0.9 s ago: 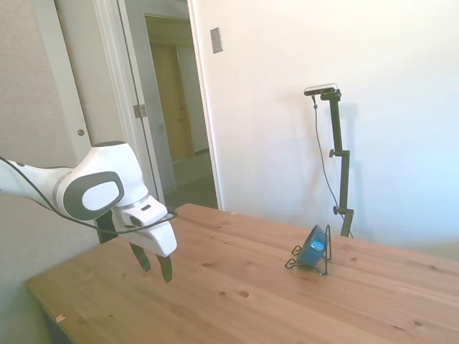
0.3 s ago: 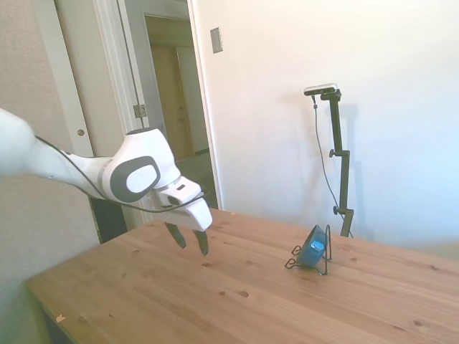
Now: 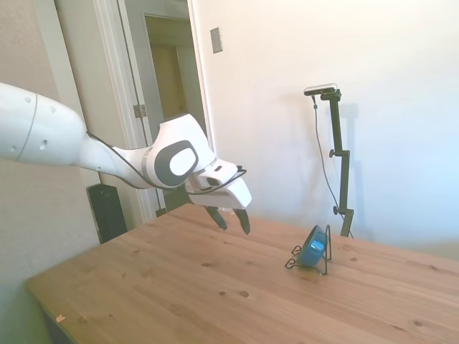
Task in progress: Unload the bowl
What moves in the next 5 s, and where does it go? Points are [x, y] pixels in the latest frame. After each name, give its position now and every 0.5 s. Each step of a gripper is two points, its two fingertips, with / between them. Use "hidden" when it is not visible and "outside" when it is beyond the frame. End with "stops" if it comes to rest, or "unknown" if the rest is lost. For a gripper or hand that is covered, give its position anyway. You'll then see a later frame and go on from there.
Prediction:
blue bowl: [312, 247] [312, 247] [312, 247] [312, 247] [312, 247] [312, 247] [312, 247] [312, 247] [308, 245] [287, 233] [266, 221]
gripper: [247, 231]/[226, 227] [270, 225]/[251, 223] [302, 223]/[284, 223] [313, 225]/[295, 226] [316, 228]/[299, 230] [318, 232]/[301, 234] [322, 233]/[305, 236] [321, 236]/[312, 238] [321, 240]/[319, 240] [316, 228]/[316, 228] [282, 208]/[282, 208]

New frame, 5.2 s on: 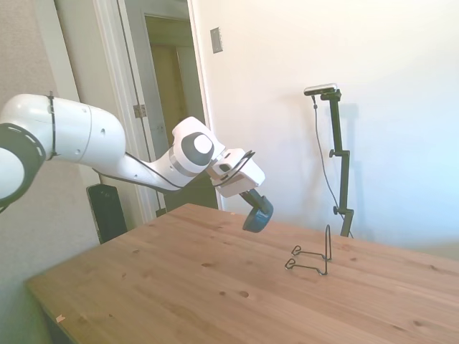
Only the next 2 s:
blue bowl: [258, 216] [234, 239] [230, 251] [231, 259] [232, 259]
gripper: [266, 211]/[266, 211] [246, 240]/[246, 240] [243, 258]/[243, 258] [245, 265]/[245, 265] [248, 266]/[244, 263]

